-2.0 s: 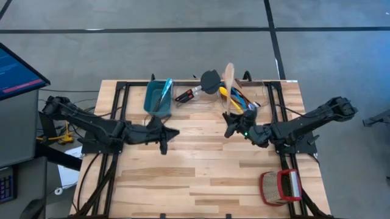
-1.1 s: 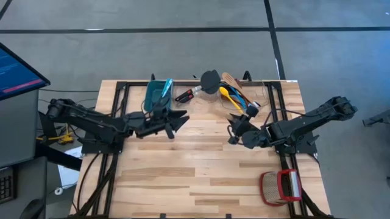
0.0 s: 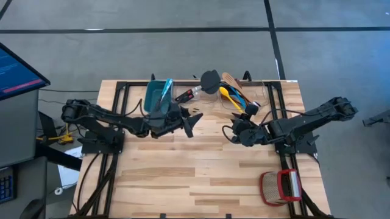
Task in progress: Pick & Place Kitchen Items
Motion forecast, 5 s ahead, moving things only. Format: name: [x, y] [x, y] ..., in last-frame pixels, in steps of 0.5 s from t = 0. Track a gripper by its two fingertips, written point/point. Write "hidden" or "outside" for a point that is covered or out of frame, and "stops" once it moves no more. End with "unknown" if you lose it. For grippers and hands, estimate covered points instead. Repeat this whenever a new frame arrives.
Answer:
light wooden slotted spoon: [211, 113] [212, 113] [212, 113] [213, 105] [217, 94] [231, 94] [232, 98] [232, 100] stops
robot's left gripper: [200, 109]/[203, 114] [200, 107]/[200, 108] [201, 109]/[201, 109] [200, 102]/[200, 102] [202, 90]/[202, 90] [217, 88]/[217, 88] [223, 90]/[223, 90] [224, 93]/[224, 93] [221, 90]/[224, 93] [219, 79]/[223, 82] [214, 89]/[215, 91]
robot's right gripper: [230, 117]/[231, 114] [230, 117]/[232, 114] [229, 120]/[233, 111] [236, 119]/[242, 108] [248, 124]/[249, 121] [252, 134]/[252, 133] [254, 135]/[254, 135] [254, 135]/[254, 135] [254, 135]/[254, 135] [254, 135]/[254, 135] [250, 135]/[250, 135]

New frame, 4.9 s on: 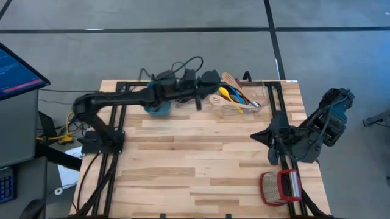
robot's left gripper: [219, 83]/[220, 86] [192, 104]/[192, 104] [162, 105]/[162, 105] [147, 100]/[147, 100] [131, 98]/[131, 98] [129, 99]/[129, 99] [117, 98]/[117, 98] [133, 107]/[133, 107] [152, 122]/[152, 122] stops
robot's right gripper: [251, 136]/[251, 136] [241, 129]/[241, 129] [230, 113]/[230, 113] [244, 96]/[244, 96] [258, 100]/[258, 100] [273, 102]/[273, 102] [279, 103]/[279, 103] [266, 109]/[266, 109] [245, 123]/[245, 123] [244, 127]/[244, 127] [244, 127]/[244, 127]

